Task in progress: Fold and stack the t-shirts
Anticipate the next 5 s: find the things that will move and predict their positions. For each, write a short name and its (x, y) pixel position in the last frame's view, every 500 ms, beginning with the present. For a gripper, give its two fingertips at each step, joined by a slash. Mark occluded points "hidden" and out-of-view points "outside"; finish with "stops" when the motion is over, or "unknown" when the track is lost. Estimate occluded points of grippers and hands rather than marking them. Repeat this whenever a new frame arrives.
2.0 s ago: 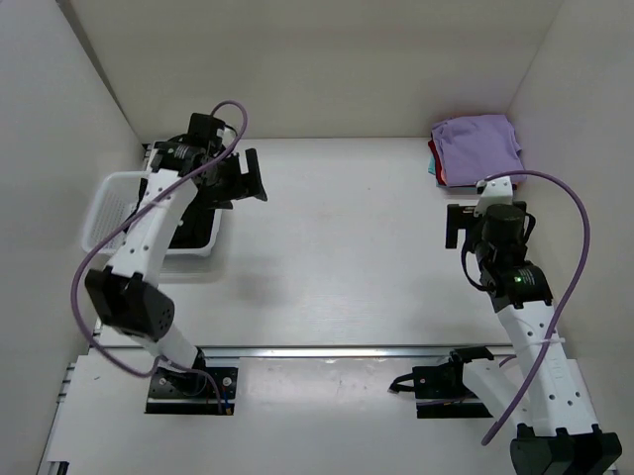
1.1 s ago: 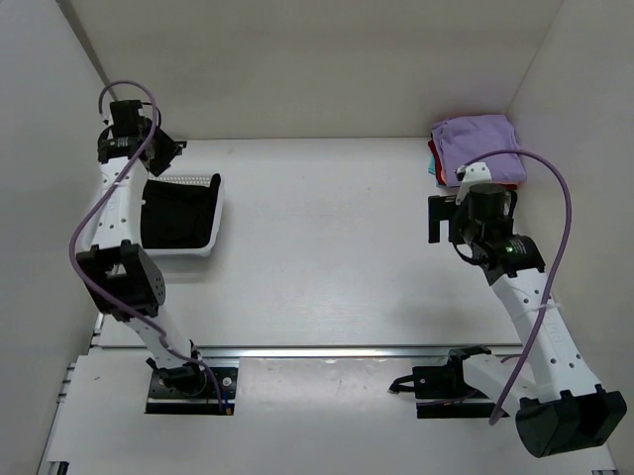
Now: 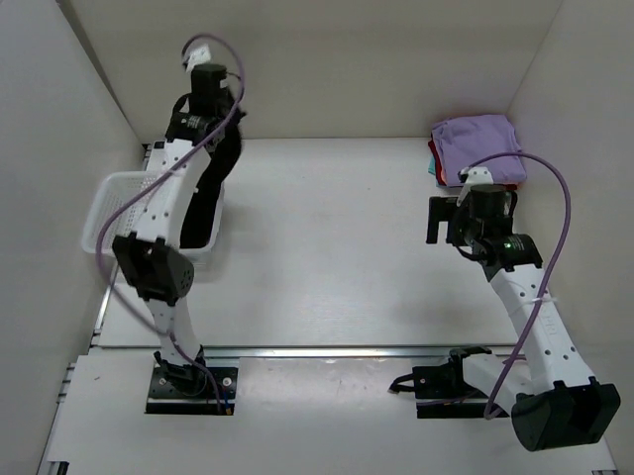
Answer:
black t-shirt: (206, 186) (339, 156) (344, 238) (342, 239) (342, 239) (360, 220) (423, 191) (417, 200) (352, 234) stops
robot's left gripper: (232, 111)/(232, 111) (290, 103)/(290, 103) (263, 197)/(279, 189) (262, 259)/(283, 252) (286, 268)/(287, 268) (292, 197)/(292, 197) (303, 173)/(303, 173) (281, 222)/(281, 222) (273, 234)/(273, 234) (271, 238)/(271, 238) (267, 243)/(267, 243)
robot's right gripper: (429, 228)/(467, 227) (431, 242)/(468, 243) (410, 258)/(424, 257) (365, 256)/(386, 252) (354, 255)/(361, 253) (404, 196)/(404, 196) (565, 131)/(565, 131) (453, 70)/(453, 70) (413, 125)/(442, 127) (449, 219)/(450, 219) (414, 295)/(419, 297)

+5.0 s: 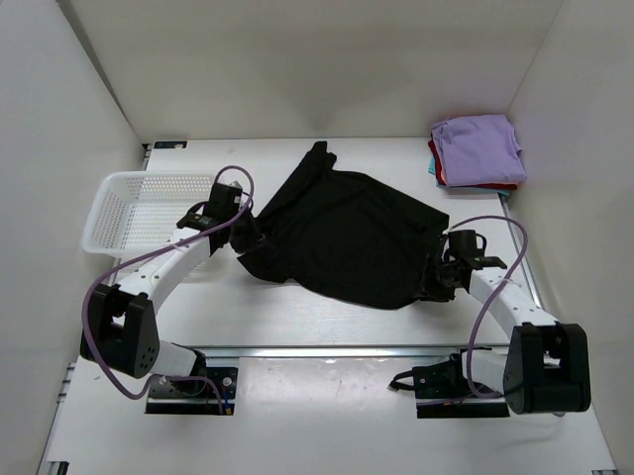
black t-shirt: (349, 234) (349, 234) (349, 234) (349, 232) (355, 231) (355, 235) (355, 236) (354, 234) (348, 213) (322, 144) (323, 164)
robot's left gripper: (267, 243)/(267, 243) (267, 248)/(267, 248) (269, 249)/(269, 249) (269, 249)/(269, 249) (269, 249)/(269, 249) (268, 249)/(268, 249) (267, 246)/(267, 246) (268, 246)/(268, 246) (253, 179)/(253, 179) (227, 79)/(227, 79) (189, 78)/(189, 78)
robot's right gripper: (414, 295)/(419, 297) (420, 286)/(432, 291) (425, 273)/(445, 282) (429, 252)/(429, 252) (453, 236)/(453, 236) (434, 229)/(448, 234) (442, 284)/(447, 286) (432, 288)/(440, 291) (443, 225)/(443, 225) (483, 133)/(483, 133) (498, 130)/(498, 130)

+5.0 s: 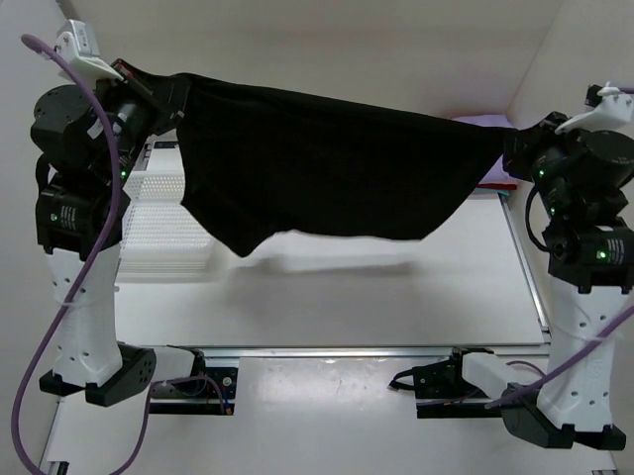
black t-shirt: (322, 161) (335, 183) (351, 121) (342, 217) (342, 251) (342, 235) (339, 230) stops
white plastic basket: (154, 214) (154, 214) (154, 214) (154, 214) (154, 213) (158, 203) (166, 189) stops
robot's left gripper: (185, 81)/(185, 81) (236, 82)/(236, 82) (236, 88)/(236, 88) (255, 264)/(255, 264) (257, 285)/(257, 285) (258, 251)/(258, 251) (255, 242)/(259, 237) (256, 244)/(265, 234) (260, 210)/(274, 201) (271, 154)/(285, 146) (267, 157)/(284, 152)
robot's right gripper: (504, 133)/(504, 133) (466, 116)/(466, 116) (484, 106)/(484, 106) (442, 265)/(442, 265) (437, 309)/(437, 309) (445, 270)/(445, 270) (435, 253)/(439, 255) (437, 230)/(449, 236) (439, 204)/(454, 211) (436, 194)/(450, 200) (424, 178)/(438, 184)

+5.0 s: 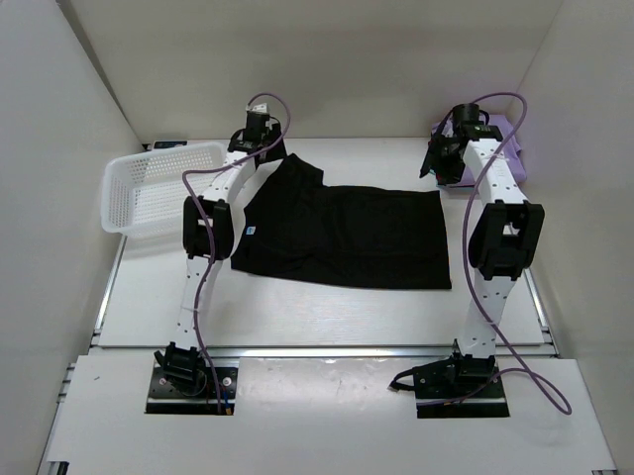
black t-shirt: (339, 230) (338, 230) (337, 230) (335, 229) (335, 229) (335, 227) (335, 224) (338, 239) (338, 248) (339, 252) (340, 256)
robot's left gripper: (267, 155)/(285, 151) (278, 164)/(290, 161) (280, 166)/(280, 166) (280, 168)/(280, 168) (282, 169)/(282, 169) (281, 168)/(281, 168) (278, 155)/(278, 155) (266, 197)/(266, 197) (260, 214)/(260, 214) (260, 234)/(260, 234) (255, 236)/(263, 233)
robot's right gripper: (423, 176)/(437, 181) (419, 173)/(433, 178) (422, 191)/(437, 197) (421, 181)/(434, 186) (424, 183)/(430, 186) (428, 187)/(428, 187) (429, 177)/(429, 177) (440, 205)/(440, 205) (437, 231)/(437, 231) (440, 243)/(442, 244) (440, 237)/(442, 237)

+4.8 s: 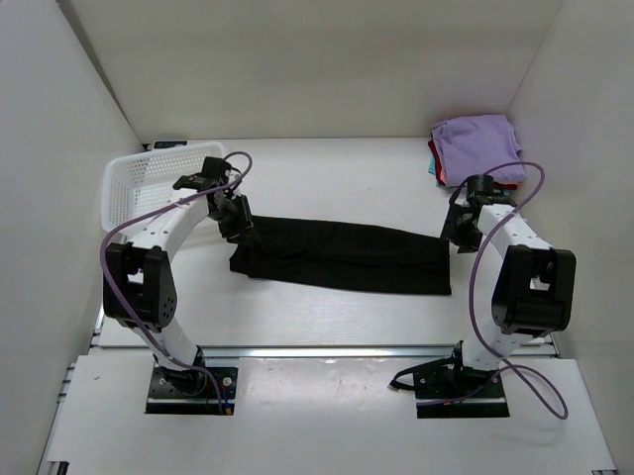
black t-shirt: (340, 256) (340, 256) (354, 242) (338, 238) (337, 237) (337, 237) (337, 239) (335, 246) (335, 224) stops
robot's left gripper: (252, 243)/(261, 239) (293, 252)/(297, 251) (314, 207)/(315, 206) (321, 189)/(322, 188) (302, 189)/(318, 180) (280, 325)/(302, 317) (316, 309)/(317, 309) (302, 305)/(302, 305) (299, 231)/(308, 224) (290, 263)/(304, 250) (299, 271)/(313, 260)
robot's right gripper: (443, 245)/(455, 249) (423, 245)/(423, 245) (407, 279)/(407, 279) (358, 302)/(358, 302) (372, 268)/(382, 270) (370, 317)/(383, 322) (360, 321)/(362, 322) (370, 321)/(370, 321) (361, 220)/(366, 222) (378, 259)/(388, 265) (365, 271)/(374, 277)

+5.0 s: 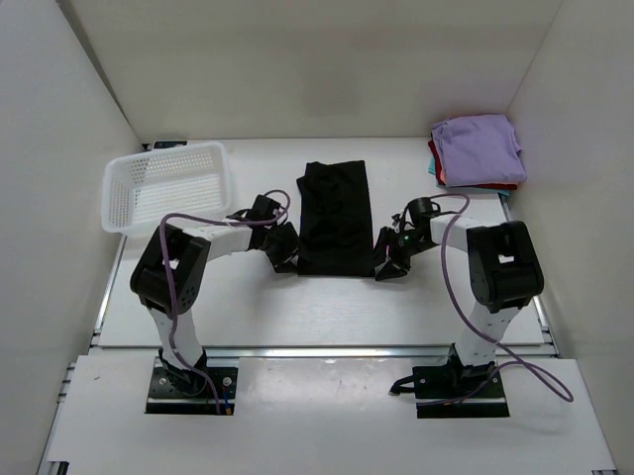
black t-shirt: (335, 220) (335, 205) (328, 255) (330, 223) (328, 218) (326, 218) (315, 222) (353, 196) (408, 168) (460, 145) (485, 144)
robot's left gripper: (299, 271)/(313, 260) (310, 239)/(310, 239) (293, 304)/(293, 304) (298, 199)/(308, 186) (301, 187)/(316, 164) (307, 198)/(324, 177) (311, 250)/(330, 228) (310, 210)/(316, 181) (308, 214)/(313, 185) (306, 214)/(311, 186) (298, 214)/(302, 186)
robot's right gripper: (365, 271)/(374, 277) (371, 242)/(371, 242) (370, 311)/(370, 311) (364, 190)/(369, 194) (369, 204)/(382, 213) (340, 208)/(354, 215) (346, 217)/(346, 217) (374, 180)/(374, 180) (429, 150)/(429, 150) (494, 109)/(494, 109) (524, 100)/(553, 100)

